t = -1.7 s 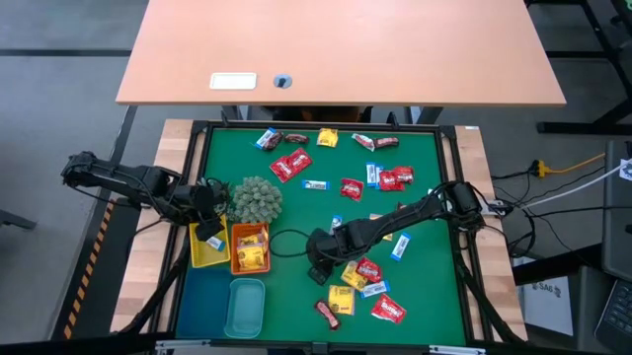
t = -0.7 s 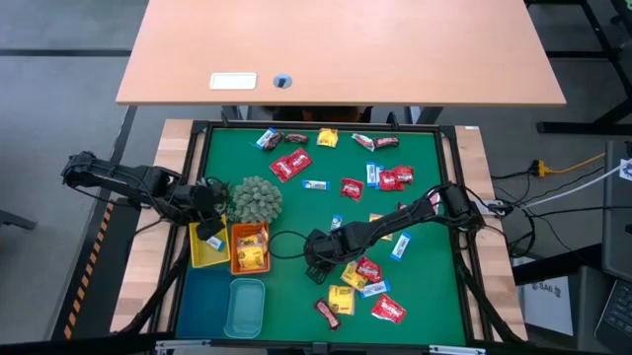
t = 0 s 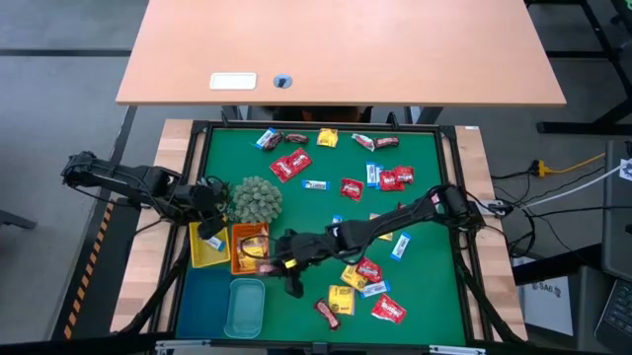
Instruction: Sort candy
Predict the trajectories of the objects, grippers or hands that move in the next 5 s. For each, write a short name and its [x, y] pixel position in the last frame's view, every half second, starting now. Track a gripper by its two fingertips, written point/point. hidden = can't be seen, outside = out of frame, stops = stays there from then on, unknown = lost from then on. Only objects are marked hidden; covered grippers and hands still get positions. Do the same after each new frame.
brown candy bar: [267, 267] [260, 276] [253, 284] [247, 296] [246, 314] stops
robot's left gripper: [224, 218]/[227, 225] [224, 218]/[227, 225] [224, 218]/[227, 225] [225, 218]/[228, 226] [225, 218]/[228, 226] [226, 218]/[229, 226] [249, 217]/[248, 226] [258, 219]/[257, 228] [264, 222]/[263, 232] stops
robot's right gripper: [266, 274]/[266, 270] [249, 286]/[248, 281] [249, 291]/[248, 285] [244, 304]/[241, 295] [245, 296]/[243, 283] [283, 275]/[280, 261] [332, 237]/[330, 223] [351, 196]/[354, 183] [347, 185]/[352, 175] [345, 193]/[349, 182] [347, 193]/[349, 186]

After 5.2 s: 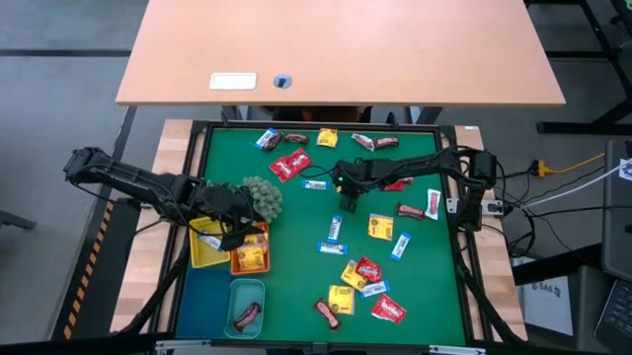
red Skittles packet: hidden [332, 194] [304, 219] [300, 222] [296, 225] [292, 228] [290, 230] [260, 250] [221, 273] [207, 289] [208, 294]
robot's left gripper: [265, 222]/[264, 232] [273, 220]/[270, 231] [282, 217]/[280, 229] [287, 221]/[284, 232] [286, 226]/[284, 232] [284, 229]/[284, 230] [283, 230]/[283, 231] [256, 255]/[256, 255] [202, 281]/[202, 281] [206, 275]/[207, 280] [214, 281]/[215, 288]
robot's right gripper: [348, 191]/[349, 188] [326, 202]/[327, 201] [298, 223]/[298, 222] [288, 234]/[288, 233] [286, 234]/[286, 234] [286, 234]/[286, 233] [286, 240]/[286, 228] [306, 238]/[304, 223] [322, 240]/[321, 227] [325, 249]/[323, 235] [348, 284]/[345, 269]

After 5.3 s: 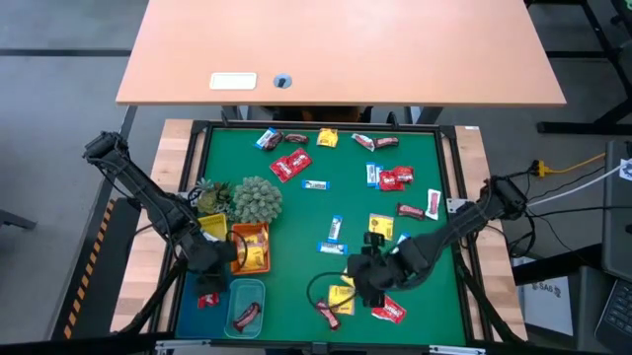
red Skittles packet: hidden [368, 269] [368, 269] [368, 269] [369, 269] [369, 267] [365, 269] [339, 270] [308, 260] [288, 259] [282, 260]
robot's left gripper: [228, 285]/[227, 292] [236, 280]/[235, 287] [236, 281]/[235, 288] [236, 281]/[235, 288] [237, 281]/[235, 288] [236, 281]/[235, 288] [247, 271]/[245, 279] [265, 256]/[263, 266] [272, 258]/[270, 267] [286, 256]/[284, 266] [286, 263]/[285, 266]
robot's right gripper: [358, 281]/[359, 266] [367, 297]/[368, 282] [370, 287]/[371, 274] [371, 281]/[372, 268] [372, 280]/[373, 267] [376, 271]/[376, 265] [372, 272]/[372, 270] [344, 273]/[344, 272] [311, 258]/[311, 257] [293, 261]/[293, 260] [288, 262]/[289, 260]

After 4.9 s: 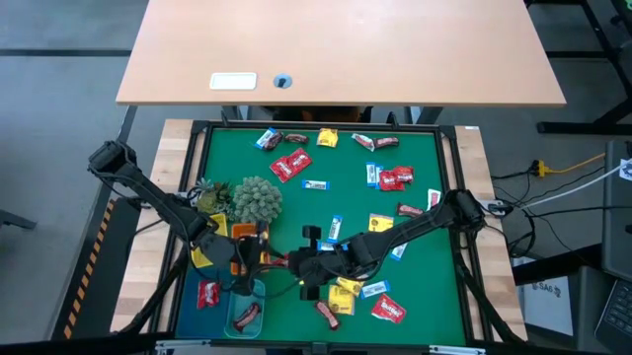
red Skittles packet: [282, 260] [282, 261] [276, 269] [245, 282] [212, 289] stops
robot's left gripper: [286, 261]/[285, 267] [285, 265]/[285, 265] [283, 269]/[283, 269] [231, 298]/[231, 298] [205, 297]/[205, 297] [212, 289]/[212, 294] [220, 284]/[220, 290] stops
robot's right gripper: [288, 262]/[289, 260] [289, 262]/[289, 261] [291, 275]/[291, 264] [314, 286]/[312, 274] [319, 287]/[317, 274] [322, 291]/[320, 278] [344, 300]/[343, 287] [356, 310]/[357, 297] [354, 303]/[356, 291] [356, 300]/[357, 289] [355, 294]/[357, 283]

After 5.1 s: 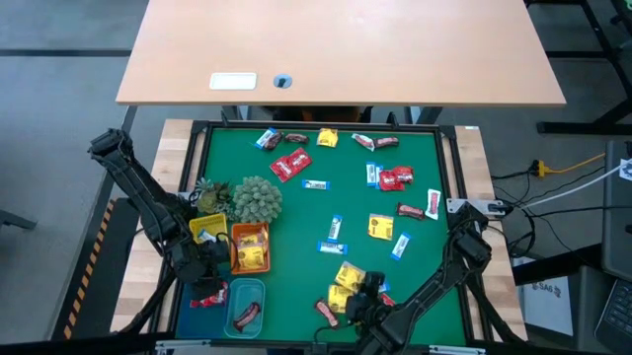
yellow candy packet: [351, 277] [351, 275] [352, 276] [339, 277] [302, 263] [252, 264] [251, 259] stops
robot's left gripper: [222, 283]/[222, 289] [223, 282]/[223, 288] [227, 279]/[227, 285] [239, 281]/[237, 287] stops
robot's right gripper: [354, 293]/[357, 282] [356, 288]/[358, 283] [356, 287]/[356, 287] [345, 283]/[345, 283] [308, 264]/[308, 264] [263, 262]/[263, 261] [262, 260]/[261, 256] [281, 269]/[280, 256] [336, 267]/[334, 254] [349, 253]/[348, 241] [338, 252]/[339, 241]

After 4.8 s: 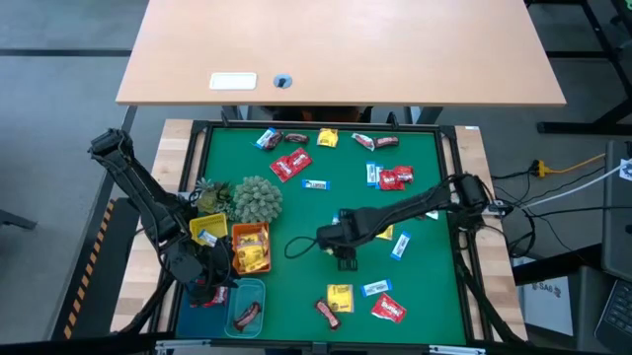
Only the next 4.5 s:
blue and white candy bar: hidden [332, 248] [332, 248] [319, 254] [295, 260] [276, 264] [273, 264] stops
robot's left gripper: [239, 280]/[237, 287] [240, 280]/[238, 287] [241, 279]/[239, 286] [254, 261]/[252, 269] [261, 259]/[259, 267] [265, 257]/[263, 265] stops
robot's right gripper: [340, 251]/[341, 239] [339, 253]/[340, 241] [339, 251]/[340, 246] [328, 262]/[328, 255] [297, 265]/[297, 258] [284, 269]/[284, 262] [280, 269]/[280, 262] stops

